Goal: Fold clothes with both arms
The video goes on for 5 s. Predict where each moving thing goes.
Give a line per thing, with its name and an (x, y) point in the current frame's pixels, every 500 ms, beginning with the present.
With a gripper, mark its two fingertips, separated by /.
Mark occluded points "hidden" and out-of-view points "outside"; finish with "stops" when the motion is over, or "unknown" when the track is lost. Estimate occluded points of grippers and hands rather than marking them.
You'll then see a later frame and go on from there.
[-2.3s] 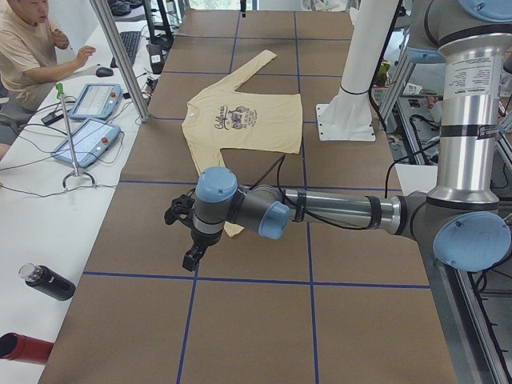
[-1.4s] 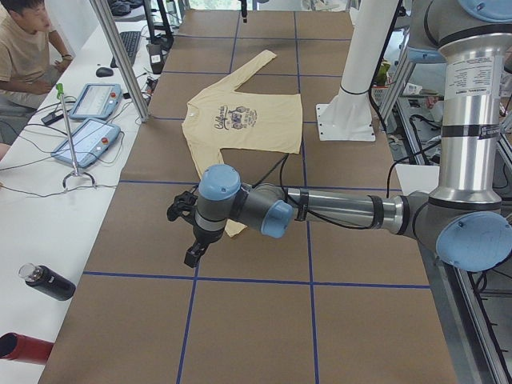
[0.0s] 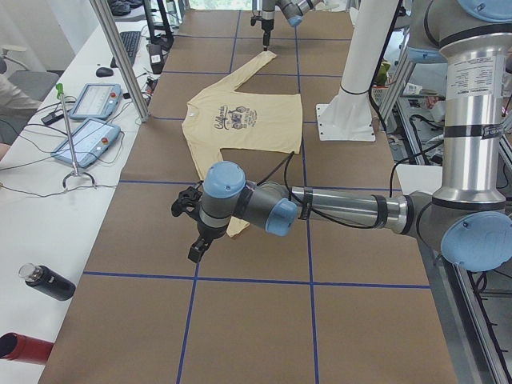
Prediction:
robot's left gripper: (198, 258)/(215, 236) (198, 258)/(215, 236) (198, 259)/(215, 236) (198, 259)/(215, 236) (197, 251)/(213, 228) (200, 244)/(214, 220) (200, 239)/(215, 216) (200, 239)/(215, 216) (201, 240)/(215, 216) (201, 239)/(216, 215) (210, 223)/(225, 201)
robot's right gripper: (266, 52)/(268, 47) (266, 53)/(268, 49) (266, 53)/(268, 50) (267, 52)/(267, 52) (265, 50)/(265, 50) (250, 53)/(250, 53) (229, 59)/(229, 59) (219, 82)/(219, 82) (212, 107)/(213, 107) (206, 123)/(207, 123) (199, 126)/(205, 122)

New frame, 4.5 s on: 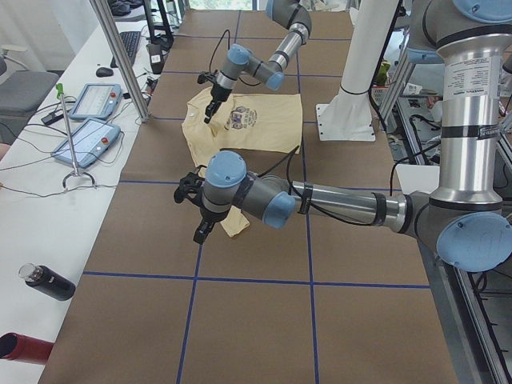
robot's left gripper: (202, 239)/(217, 215) (211, 222)/(225, 200) (218, 209)/(228, 186) (221, 215)/(230, 195) (225, 237)/(234, 218) (227, 242)/(235, 225) (227, 242)/(234, 227) (229, 239)/(236, 225) (231, 239)/(237, 226) (232, 238)/(237, 228) (236, 217)/(236, 217)
robot's right gripper: (206, 123)/(206, 123) (199, 126)/(205, 122) (208, 113)/(216, 109) (223, 86)/(229, 82) (230, 72)/(235, 69) (231, 70)/(236, 67) stops

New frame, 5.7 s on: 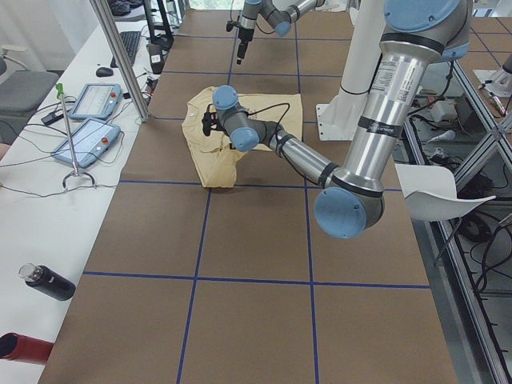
robot's left gripper: (235, 147)/(235, 146) (235, 106)/(235, 106) (221, 82)/(221, 82) (212, 75)/(212, 75) (211, 76)/(211, 76) (214, 76)/(211, 67) (227, 81)/(222, 64) (236, 104)/(236, 86) (234, 126)/(237, 107) (236, 132)/(238, 113) (236, 134)/(238, 114)
robot's right gripper: (239, 65)/(242, 60) (244, 56)/(245, 49) (247, 54)/(247, 46) (247, 54)/(247, 46) (247, 54)/(248, 46) (247, 54)/(248, 47) (251, 68)/(254, 62) (268, 89)/(274, 84) (291, 97)/(297, 93) (294, 98)/(300, 94) (295, 98)/(299, 95)

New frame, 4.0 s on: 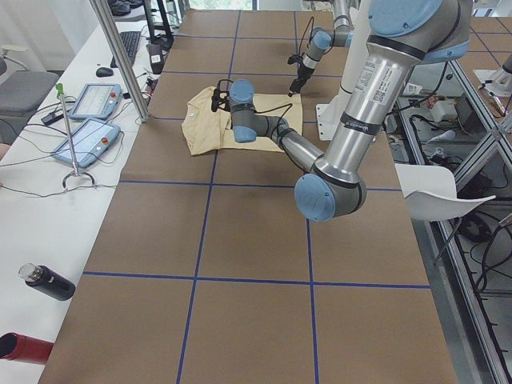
robot's left gripper: (234, 125)/(237, 105) (236, 132)/(238, 113) (236, 134)/(238, 114) (236, 134)/(238, 114) (244, 138)/(242, 121) (273, 142)/(269, 126) (293, 148)/(288, 133) (297, 154)/(292, 141) (297, 154)/(293, 145) (296, 156)/(294, 149) (296, 153)/(295, 149)
robot's right gripper: (290, 97)/(296, 92) (294, 98)/(300, 94) (295, 98)/(299, 95) (296, 96)/(297, 95) (299, 93)/(299, 93) stops

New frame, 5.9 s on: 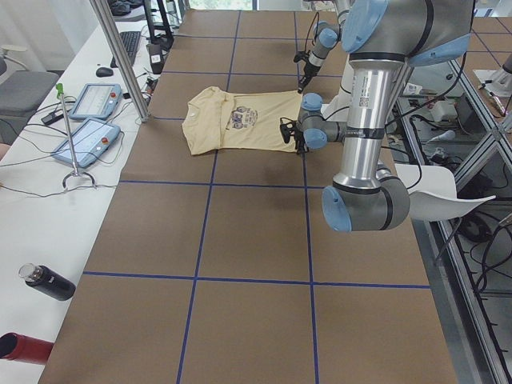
yellow long-sleeve shirt: (240, 121) (241, 120) (242, 119) (247, 118) (250, 118) (250, 120) (245, 121) (237, 121) (232, 122) stops
robot's left gripper: (298, 154)/(297, 149) (300, 152)/(299, 150) (302, 146)/(302, 146) (314, 132)/(314, 131) (321, 120)/(321, 119) (314, 116)/(314, 115) (282, 119)/(282, 118) (249, 125)/(249, 124) (233, 130)/(233, 129) (221, 135)/(221, 135) (215, 148)/(215, 147)
robot's right gripper: (299, 93)/(299, 93) (299, 93)/(299, 93) (299, 93)/(299, 93) (301, 89)/(301, 89) (308, 80)/(308, 79) (301, 77)/(301, 77) (274, 79)/(274, 79) (246, 68)/(246, 68) (222, 76)/(222, 76) (208, 86)/(208, 86) (206, 91)/(206, 91)

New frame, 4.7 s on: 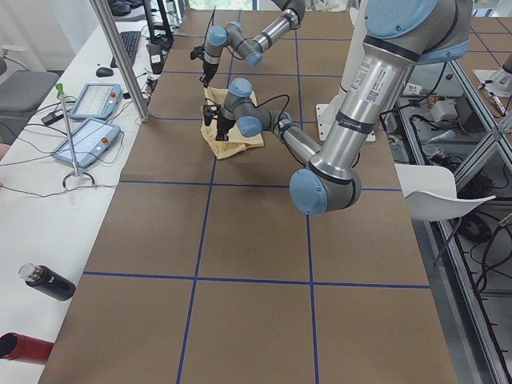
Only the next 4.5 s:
robot's left gripper: (218, 140)/(218, 139) (214, 149)/(214, 149) (213, 150)/(213, 149) (212, 152)/(211, 143) (211, 143)/(209, 126) stops
robot's right gripper: (206, 88)/(207, 87) (207, 92)/(207, 92) (207, 94)/(208, 93) (207, 92)/(214, 84) (223, 79)/(231, 74) (245, 84)/(253, 80) (250, 89)/(259, 84) (252, 94)/(261, 89) (254, 95)/(260, 92) (255, 93)/(256, 93)

